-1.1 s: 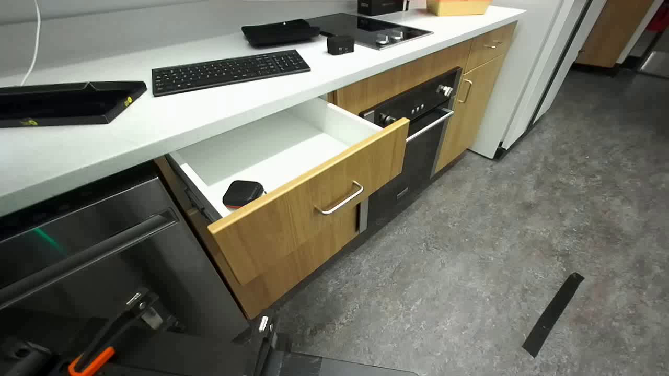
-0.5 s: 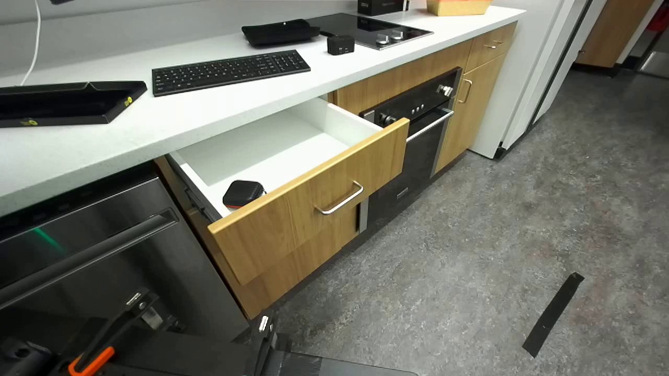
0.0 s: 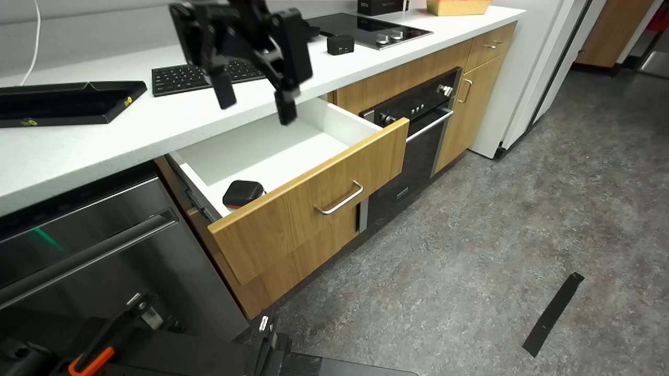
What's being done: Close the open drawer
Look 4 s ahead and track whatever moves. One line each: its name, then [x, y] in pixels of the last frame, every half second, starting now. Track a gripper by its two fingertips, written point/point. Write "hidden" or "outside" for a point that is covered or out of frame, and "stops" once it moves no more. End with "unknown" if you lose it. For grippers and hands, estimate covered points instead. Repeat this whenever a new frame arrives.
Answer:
wooden drawer with metal handle: [291, 184] [291, 184] [291, 184] [291, 184] [291, 184] [286, 180] [271, 168] [254, 153] [246, 146]
small black and orange case: [243, 194] [243, 194] [243, 194] [243, 194] [243, 194] [238, 190] [228, 181] hidden hidden
black robot gripper: [228, 106]/[287, 122] [307, 168]/[362, 194] [322, 173]/[376, 199] [354, 182]/[403, 208] [384, 193]/[422, 219] [367, 191]/[397, 215] [342, 176]/[372, 195] [306, 159]/[336, 175] [287, 154]/[319, 167]

